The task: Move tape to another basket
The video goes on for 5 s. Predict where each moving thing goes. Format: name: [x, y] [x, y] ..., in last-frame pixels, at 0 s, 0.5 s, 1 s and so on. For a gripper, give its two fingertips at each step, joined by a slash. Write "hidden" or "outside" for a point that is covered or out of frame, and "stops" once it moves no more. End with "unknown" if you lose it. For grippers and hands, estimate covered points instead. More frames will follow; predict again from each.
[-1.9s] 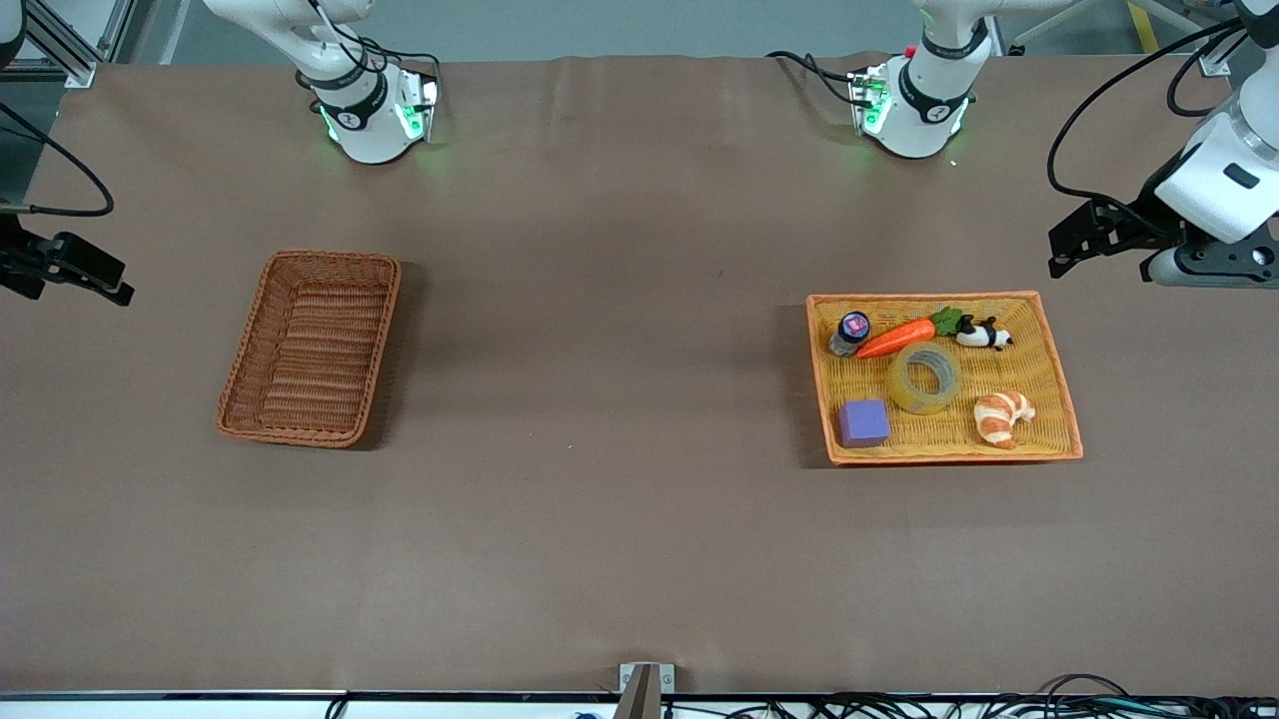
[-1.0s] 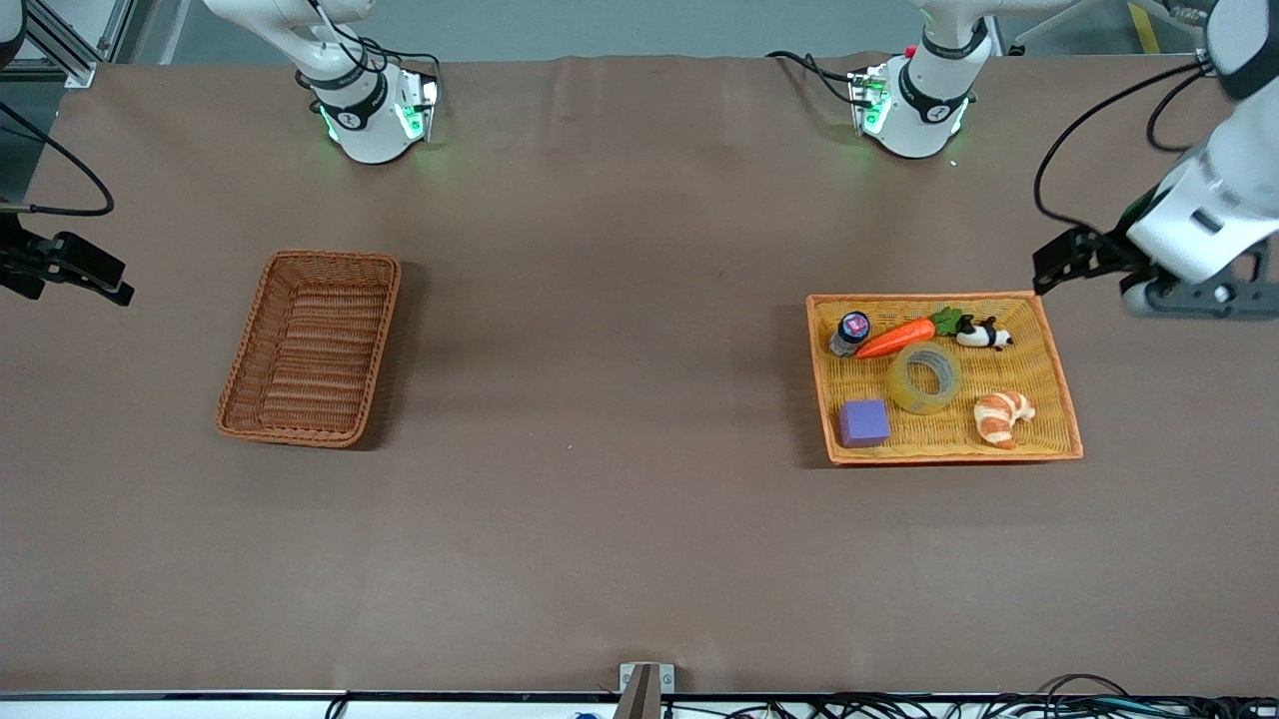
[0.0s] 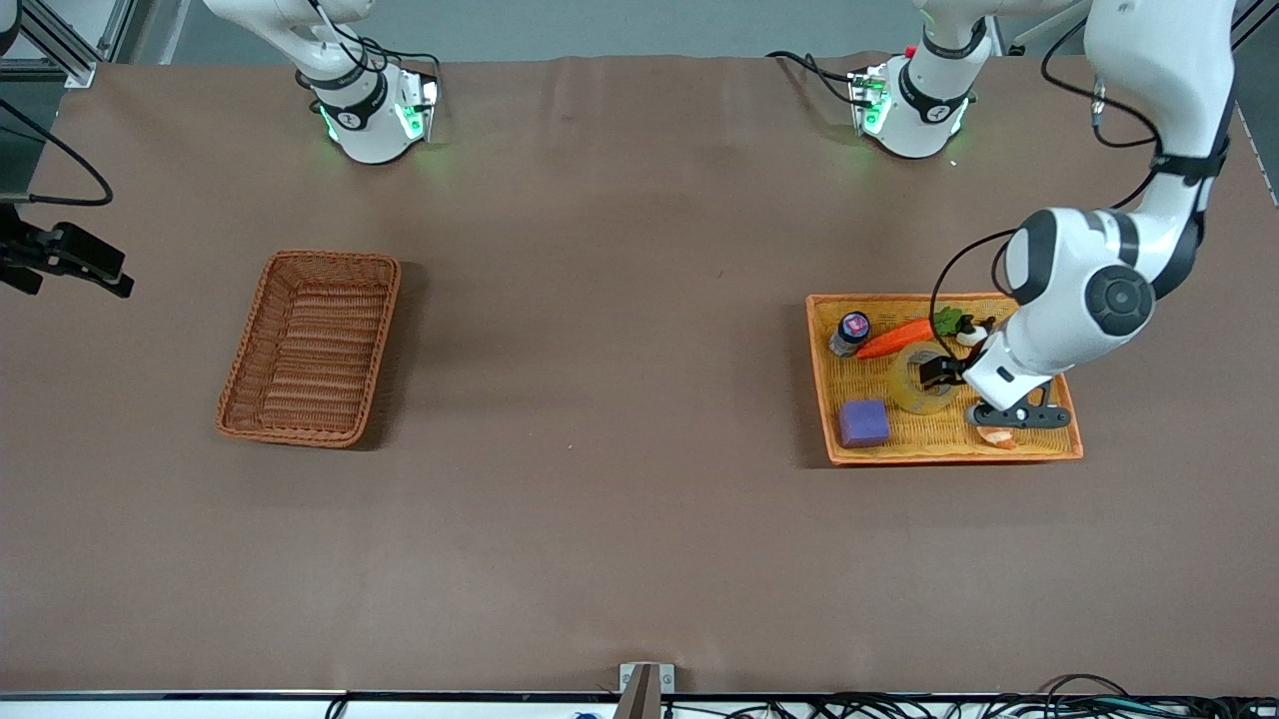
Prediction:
yellow tape roll: [923, 377] [923, 377] [923, 376] [922, 375] [923, 368] [891, 344] [728, 329] [620, 342] [594, 354] stops
robot's left gripper: [928, 384]/[983, 386] [911, 390]/[962, 391] [914, 379]/[965, 379] [922, 374]/[958, 374] [944, 369]/[956, 369] [931, 350]/[945, 352] [750, 334]/[764, 336] [627, 334]/[639, 335] [601, 354]/[626, 355] [639, 361]/[699, 359] [782, 373]/[847, 377]
robot's right gripper: [42, 287]/[126, 290] [42, 287]/[126, 289] [42, 287]/[126, 289] [41, 287]/[125, 289] [40, 287]/[124, 289] [39, 287]/[123, 289] [38, 288]/[122, 290] [39, 290]/[123, 292] [45, 298]/[129, 300] [169, 358]/[244, 353] [388, 381]/[455, 380]

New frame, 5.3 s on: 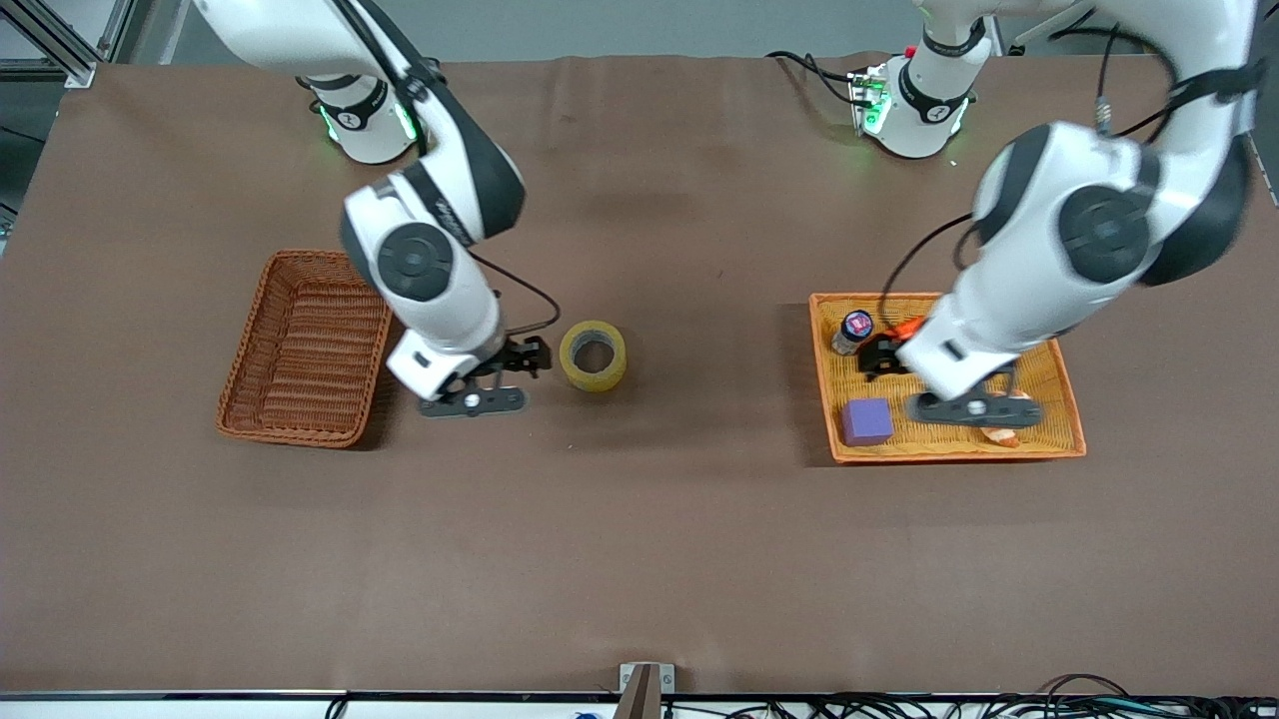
yellow tape roll: [594, 355] [594, 355] [594, 355] [594, 355] [592, 353] [491, 367] [394, 365] [334, 350] [305, 339] [321, 339] [322, 342]
robot's left gripper: [871, 376]/[941, 380] [985, 355]/[1065, 361] [1039, 326]/[1118, 331] [1048, 313]/[1128, 316] stops
robot's right gripper: [469, 377]/[531, 372] [525, 373]/[579, 362] [542, 365]/[592, 351] [553, 363]/[596, 349] [565, 361]/[577, 359] [480, 375]/[494, 374] [283, 377]/[299, 376] [243, 356]/[257, 355] [271, 345]/[284, 344] [285, 344]/[302, 342] [218, 370]/[276, 367]

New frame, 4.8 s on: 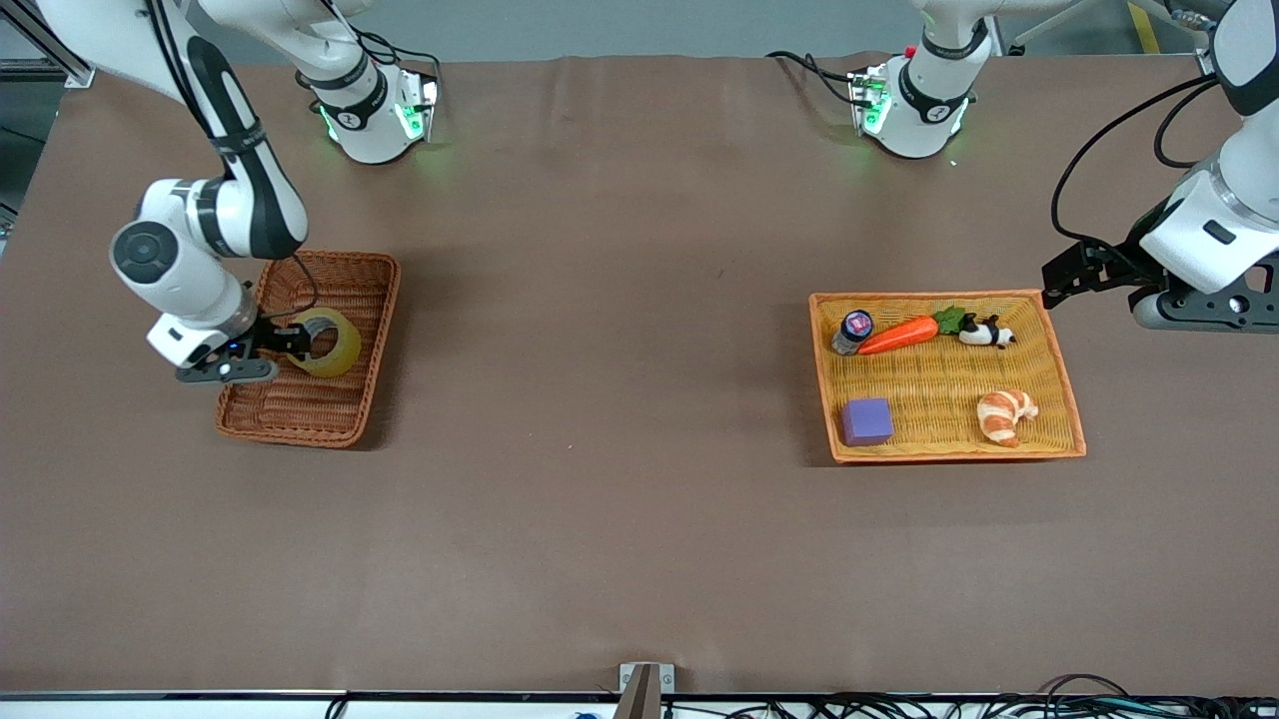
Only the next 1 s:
robot's right gripper: [258, 359]/[298, 356] [166, 366]/[231, 365] [85, 320]/[163, 320]

